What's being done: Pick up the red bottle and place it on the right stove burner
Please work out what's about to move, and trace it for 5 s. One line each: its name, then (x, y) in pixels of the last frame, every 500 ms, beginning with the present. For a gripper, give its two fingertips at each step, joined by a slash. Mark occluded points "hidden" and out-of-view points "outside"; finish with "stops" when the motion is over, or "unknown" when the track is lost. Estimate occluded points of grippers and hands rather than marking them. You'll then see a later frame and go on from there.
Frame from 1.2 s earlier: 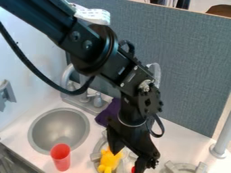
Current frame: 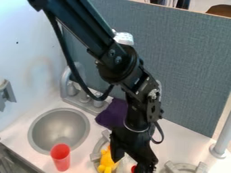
red bottle: (135, 170) (135, 170) (135, 170) (165, 157) (186, 152) (194, 161) (199, 168) (200, 169) (202, 169) stops
black robot gripper: (115, 161)/(139, 172) (121, 167)/(140, 172) (126, 172)/(140, 172) (156, 149)/(168, 154) (178, 140)/(189, 149) (189, 153)/(199, 163) (195, 163)/(205, 172) (195, 167)/(208, 172) (192, 165)/(219, 172) (170, 118)/(199, 133) (126, 90)/(150, 101)

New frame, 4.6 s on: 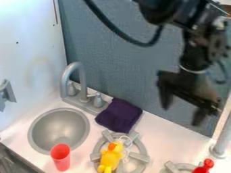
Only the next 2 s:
black robot gripper: (165, 109)/(195, 125) (119, 90)/(143, 100) (87, 86)/(105, 93) (87, 90)/(104, 98) (87, 91)/(104, 99)

